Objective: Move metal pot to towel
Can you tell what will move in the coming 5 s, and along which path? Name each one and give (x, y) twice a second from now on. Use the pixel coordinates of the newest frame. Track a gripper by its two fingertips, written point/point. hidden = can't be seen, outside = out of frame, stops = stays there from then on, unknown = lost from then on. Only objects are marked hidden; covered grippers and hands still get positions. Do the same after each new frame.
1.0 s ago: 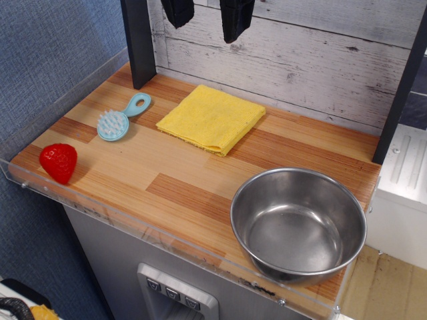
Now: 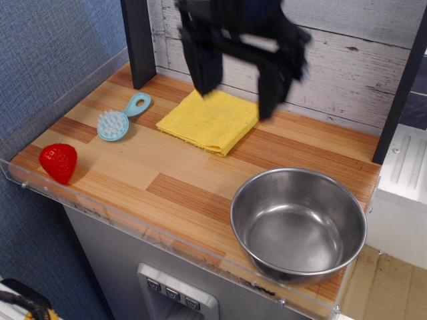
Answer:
metal pot: (298, 227) (298, 227) (298, 227) (298, 227) (298, 227) (313, 220) (319, 191) (255, 139) (193, 103) (190, 95) (195, 90)
black robot gripper: (204, 95)/(264, 120) (186, 147)/(238, 178) (195, 181)/(244, 205) (208, 202)/(251, 223) (223, 219)/(244, 230) (239, 201)/(255, 210) (244, 171)/(258, 177) (189, 126)/(201, 132) (134, 96)/(146, 100) (136, 90)/(147, 94) (144, 87)/(155, 89)

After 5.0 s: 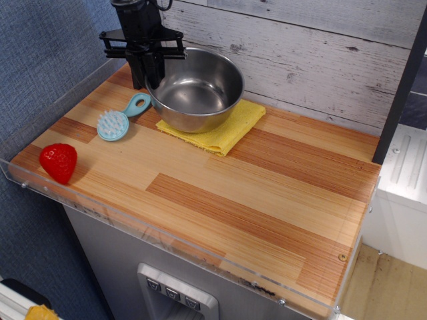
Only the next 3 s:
metal pot: (195, 90) (198, 98) (193, 100) stops
black robot gripper: (144, 87)/(155, 89) (149, 80)/(173, 84) (145, 66)/(191, 72) (163, 23)/(213, 36) (197, 32)/(256, 49) (201, 37)/(260, 53) (204, 41)/(263, 58)

